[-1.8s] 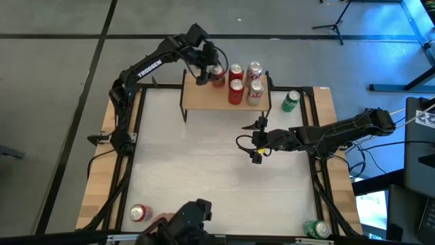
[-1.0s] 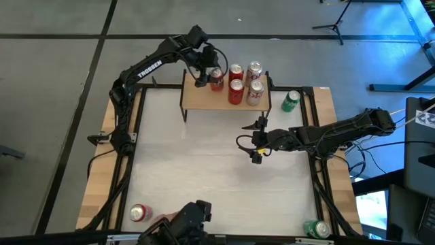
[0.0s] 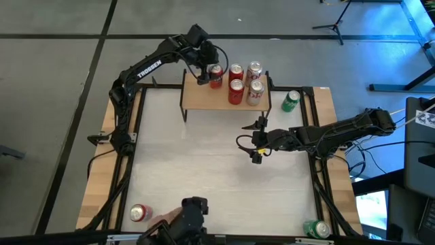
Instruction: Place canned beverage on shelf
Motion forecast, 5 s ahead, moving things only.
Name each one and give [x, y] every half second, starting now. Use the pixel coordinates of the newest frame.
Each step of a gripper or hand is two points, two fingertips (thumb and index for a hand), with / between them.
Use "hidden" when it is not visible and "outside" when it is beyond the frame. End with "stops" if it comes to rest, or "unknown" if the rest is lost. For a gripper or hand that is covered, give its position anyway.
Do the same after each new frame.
passerby's hand: outside outside outside outside [73, 35]/[68, 40] [44, 104]/[39, 112] outside outside outside outside outside
robot's left gripper: [219, 62]/[218, 77] [224, 58]/[223, 74] [234, 59]/[236, 77] [223, 94]/[224, 112] [207, 135]/[210, 154] [185, 175]/[189, 195] [159, 197]/[166, 216] [141, 208]/[150, 224] [130, 207]/[142, 221] stops
robot's right gripper: [239, 147]/[242, 129] [239, 147]/[242, 129] [239, 147]/[242, 129] [238, 147]/[241, 129] [239, 160]/[239, 141] [243, 179]/[242, 159] [244, 192]/[241, 171] stops

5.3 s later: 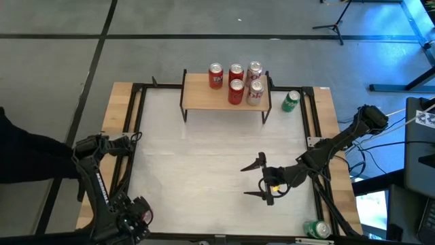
red soda can: [143, 215] [145, 217] [148, 217] [148, 216] hidden hidden hidden [207, 97] [209, 96] [213, 93] [215, 91]
robot's left gripper: [132, 205]/[143, 220] [136, 206]/[145, 221] [139, 207]/[146, 219] [139, 202]/[146, 215] [152, 196]/[158, 210] [186, 171]/[189, 186] [205, 126]/[207, 141] [202, 98]/[206, 112] [206, 86]/[209, 99] [210, 85]/[212, 97] [213, 83]/[215, 97]
robot's right gripper: [243, 192]/[241, 171] [243, 192]/[241, 171] [243, 192]/[241, 171] [243, 192]/[241, 171] [243, 192]/[241, 171] [244, 191]/[241, 170] [247, 181]/[246, 160] [243, 164]/[247, 145] [239, 148]/[244, 130] stops

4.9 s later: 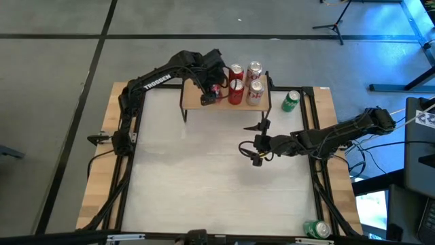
robot's left gripper: [213, 83]/[215, 97] [215, 83]/[217, 97] [218, 81]/[219, 95] [219, 80]/[221, 95] [220, 83]/[221, 97] [218, 82]/[220, 98] [217, 79]/[219, 96] [217, 74]/[219, 93] [212, 77]/[214, 97] [193, 88]/[199, 108] [197, 102]/[204, 122]
robot's right gripper: [240, 147]/[244, 129] [240, 147]/[244, 129] [240, 147]/[244, 129] [240, 147]/[244, 129] [240, 147]/[244, 129] [240, 147]/[244, 129] [240, 147]/[244, 129] [240, 147]/[244, 129] [240, 147]/[244, 129] [245, 146]/[250, 127] [249, 146]/[254, 129]

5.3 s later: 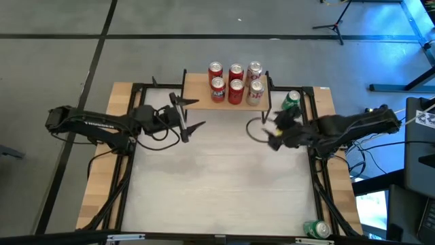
green soda can: [290, 101] [290, 101] [290, 101] [290, 101] [290, 101] [290, 101] [290, 102] [292, 107] [290, 121] [274, 133] [258, 142]
robot's right gripper: [262, 129]/[273, 113] [289, 102]/[306, 92] [293, 92]/[310, 85] [289, 89]/[305, 83] [285, 97]/[300, 92] [285, 99]/[300, 94] [285, 104]/[299, 98] [289, 107]/[299, 101] [291, 123]/[300, 115] [280, 131]/[289, 122] [262, 145]/[267, 133]

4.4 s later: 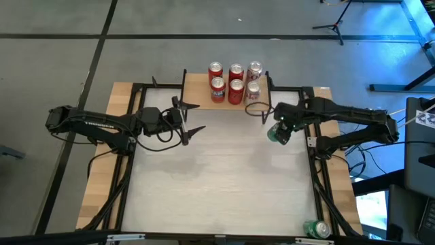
green soda can: [278, 131] [263, 139] [242, 149] [228, 153] stops
passerby's hand: outside outside outside outside [34, 184]/[41, 185] [46, 126]/[53, 129] [54, 83]/[61, 87] outside outside outside outside
robot's left gripper: [200, 106]/[206, 126] [200, 106]/[206, 126] [198, 112]/[203, 131] [191, 123]/[196, 141] [191, 124]/[196, 142] [191, 124]/[196, 142] [197, 130]/[200, 148] [210, 134]/[213, 152] [219, 147]/[225, 165] [219, 156]/[231, 170] [221, 151]/[234, 164]
robot's right gripper: [279, 132]/[288, 123] [269, 139]/[275, 129] [245, 153]/[248, 141] [228, 155]/[229, 142] [227, 158]/[228, 144] [231, 158]/[232, 141] [243, 153]/[247, 135] [258, 147]/[265, 130] [263, 146]/[269, 130] [265, 150]/[269, 133] [267, 151]/[270, 135]

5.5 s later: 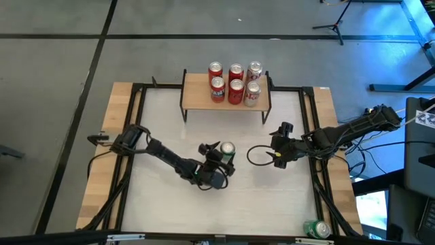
green soda can: [228, 152] [227, 152] [227, 150] [228, 146] [228, 142] [229, 141] [229, 140] [228, 140] [229, 140] [225, 135] [207, 111]
robot's left gripper: [222, 142]/[235, 153] [219, 148]/[232, 161] [216, 144]/[229, 156] [211, 136]/[224, 146] [213, 142]/[228, 152] [219, 137]/[234, 146] [222, 130]/[236, 140] [223, 129]/[237, 138] [226, 133]/[236, 141] [226, 127]/[235, 138] [200, 96]/[209, 109]

